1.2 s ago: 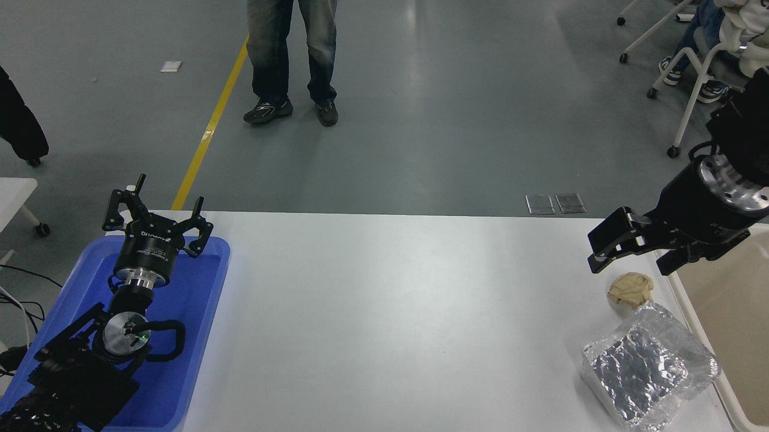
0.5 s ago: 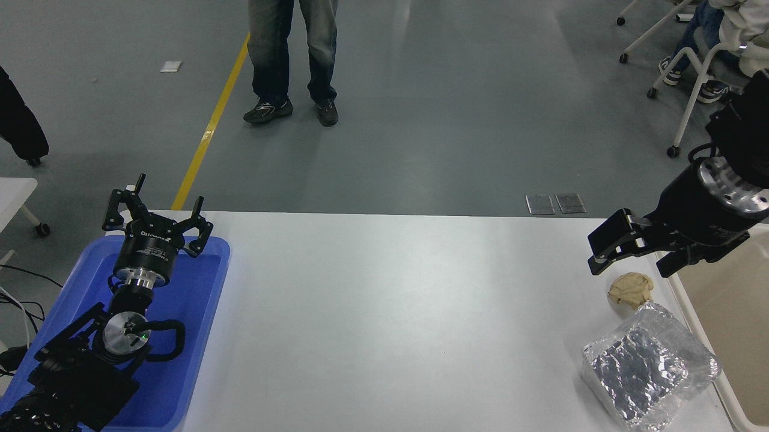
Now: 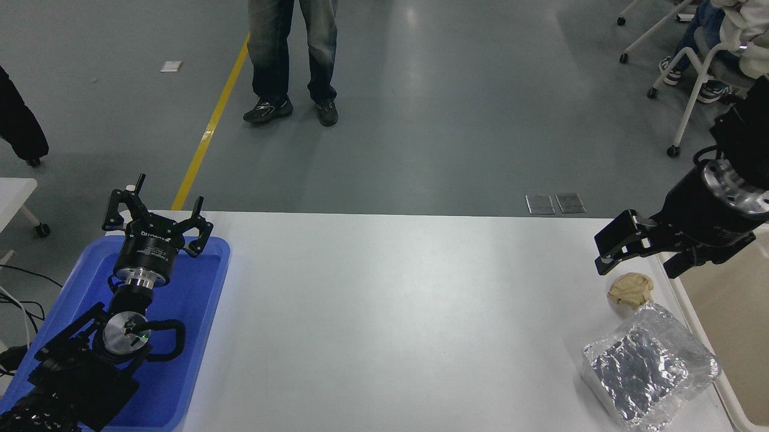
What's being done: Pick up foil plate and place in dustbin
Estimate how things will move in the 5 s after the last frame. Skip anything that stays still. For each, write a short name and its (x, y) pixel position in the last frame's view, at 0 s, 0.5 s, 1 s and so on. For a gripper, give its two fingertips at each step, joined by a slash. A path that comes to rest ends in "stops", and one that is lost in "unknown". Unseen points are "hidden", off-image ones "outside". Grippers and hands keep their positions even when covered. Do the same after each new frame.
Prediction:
crinkled silver foil plate: (649, 366) (649, 366) (649, 366) (649, 366) (649, 366) (649, 366) (649, 366) (649, 366) (657, 372) (675, 376) (701, 347)
robot's right gripper: (606, 269)/(670, 272) (604, 263)/(668, 267) (620, 245)/(685, 252) (667, 235)/(734, 249) (736, 303)/outside (725, 349)/outside (696, 371)/(752, 411) (669, 386)/(714, 421) (685, 409)/(691, 414) (694, 411)/(694, 411) (746, 372)/(746, 372)

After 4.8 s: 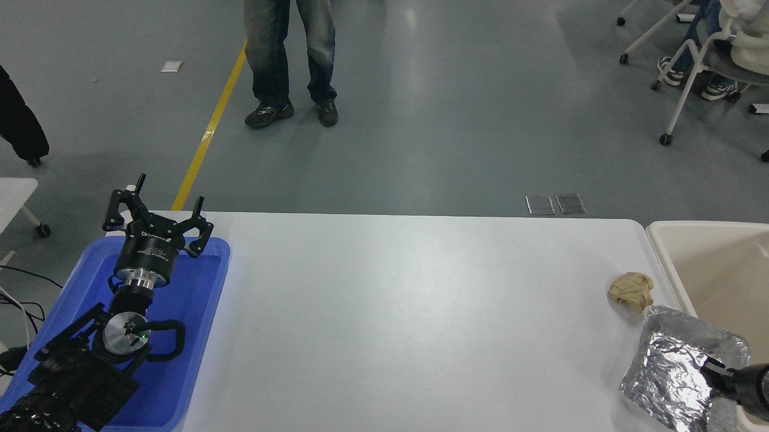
crinkled silver foil plate: (685, 371) (723, 314) (727, 238) (737, 210) (754, 225) (759, 266) (757, 293) (756, 304) (750, 332) hidden hidden
robot's right gripper: (722, 397)/(722, 397) (760, 323)/(760, 323) outside outside outside outside outside outside outside (750, 220)/outside (632, 153)/(687, 164)

